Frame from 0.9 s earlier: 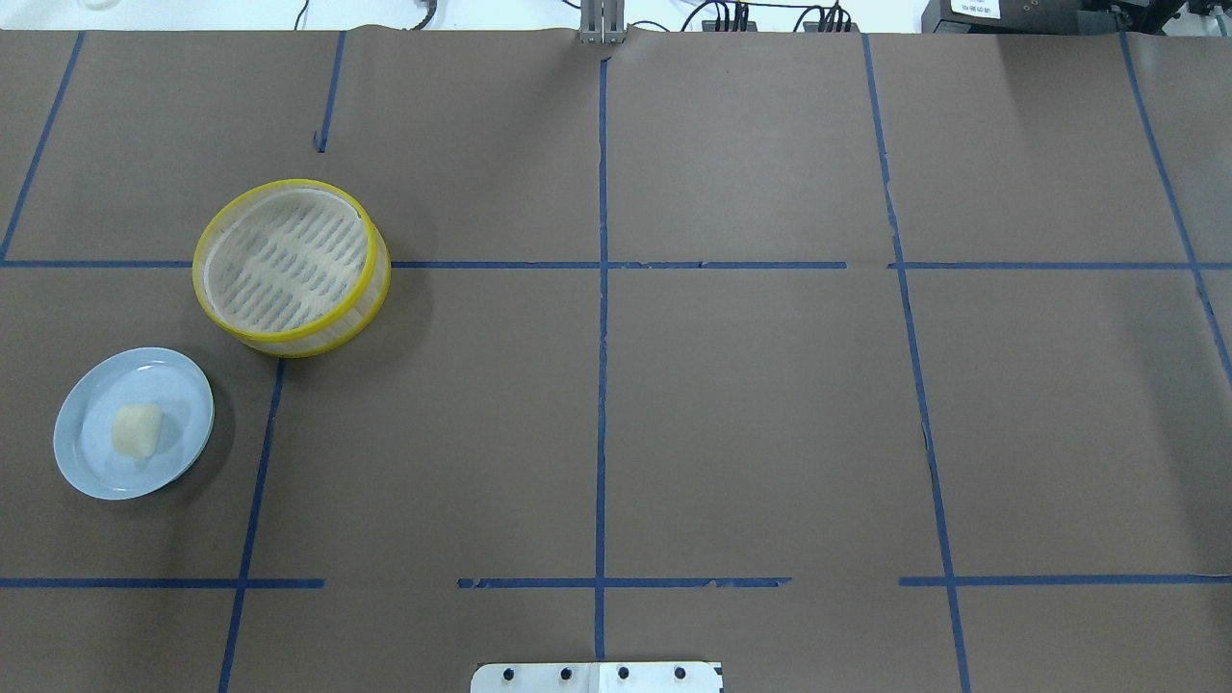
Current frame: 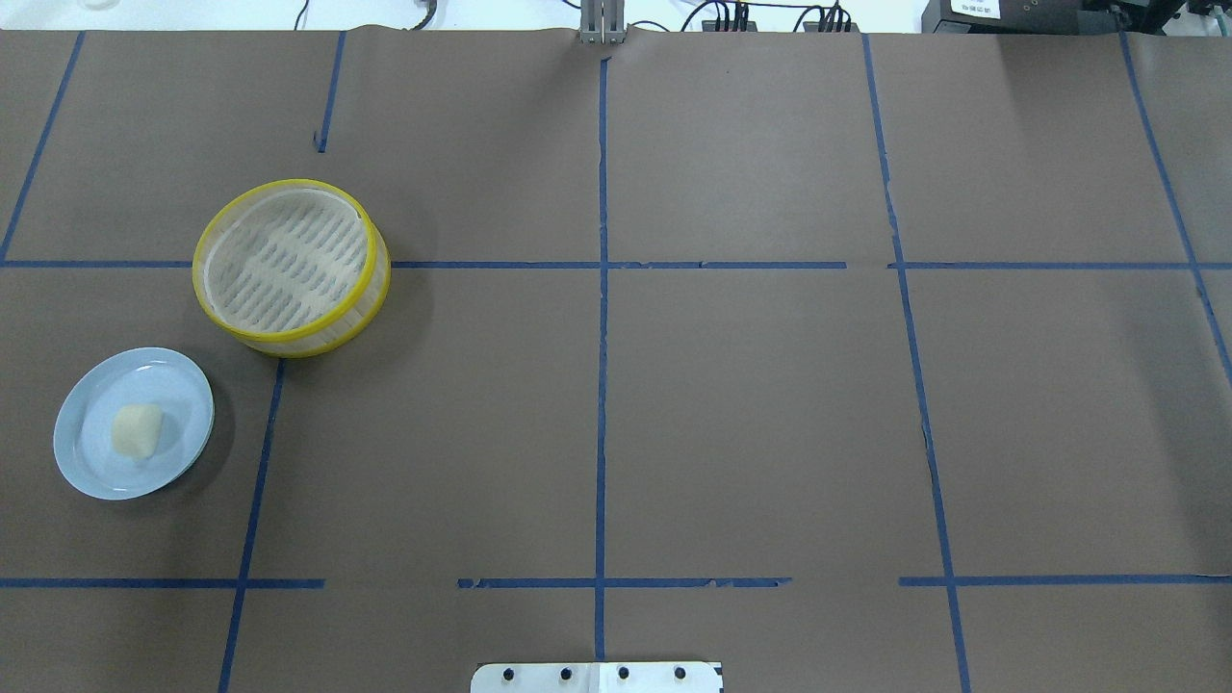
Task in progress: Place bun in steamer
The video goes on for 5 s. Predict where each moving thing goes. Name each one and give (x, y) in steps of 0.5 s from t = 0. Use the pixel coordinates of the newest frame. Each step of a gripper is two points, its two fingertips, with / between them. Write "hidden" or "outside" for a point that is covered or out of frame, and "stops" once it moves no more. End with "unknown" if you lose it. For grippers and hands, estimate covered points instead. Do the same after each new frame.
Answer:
white bun: (137, 429) (137, 429) (137, 429) (137, 429) (137, 429) (137, 429) (133, 433) (135, 428) (158, 387) (203, 307) (248, 247)
robot's left gripper: outside outside outside/(23, 314) (53, 381)/(125, 380) (91, 416)/(159, 417) (94, 420)/(157, 422) (102, 426)/(154, 427) (119, 426)/(151, 427) (141, 394)/(155, 394) (179, 263)/(197, 262) (244, 246)/(263, 244)

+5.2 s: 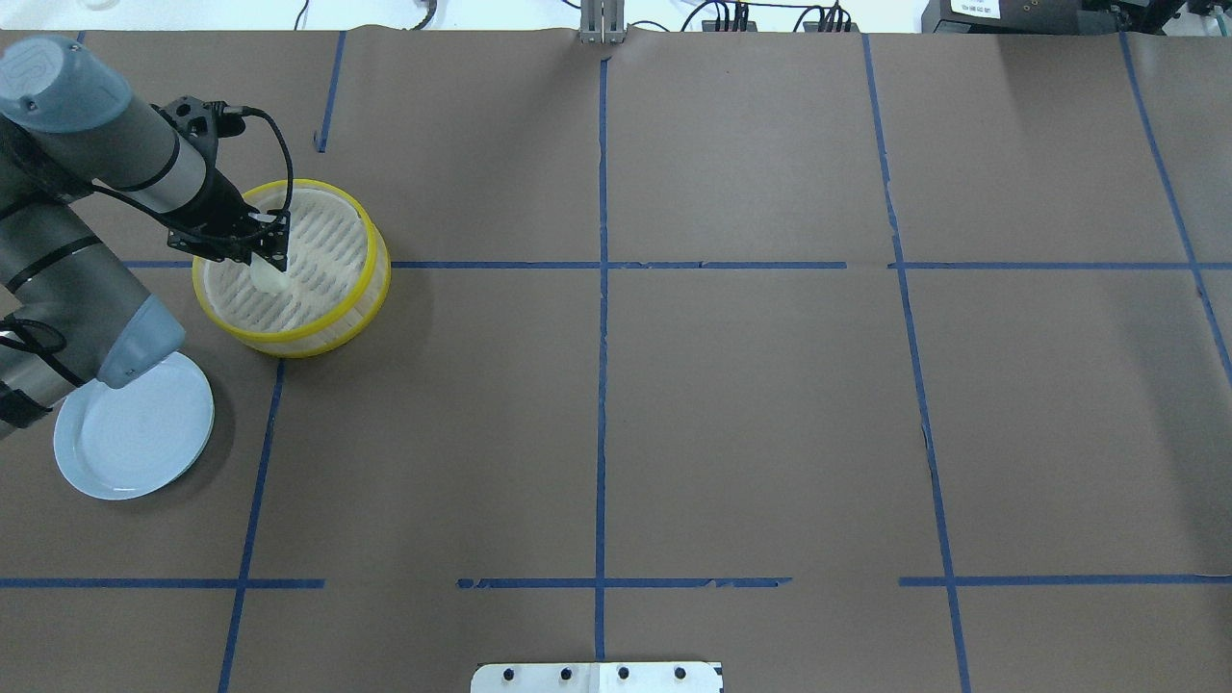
robot's left gripper: (264, 266)/(282, 265) (282, 278)/(300, 277) (280, 280)/(301, 279) (247, 268)/(307, 265) (63, 190)/(138, 198) outside outside outside outside outside outside

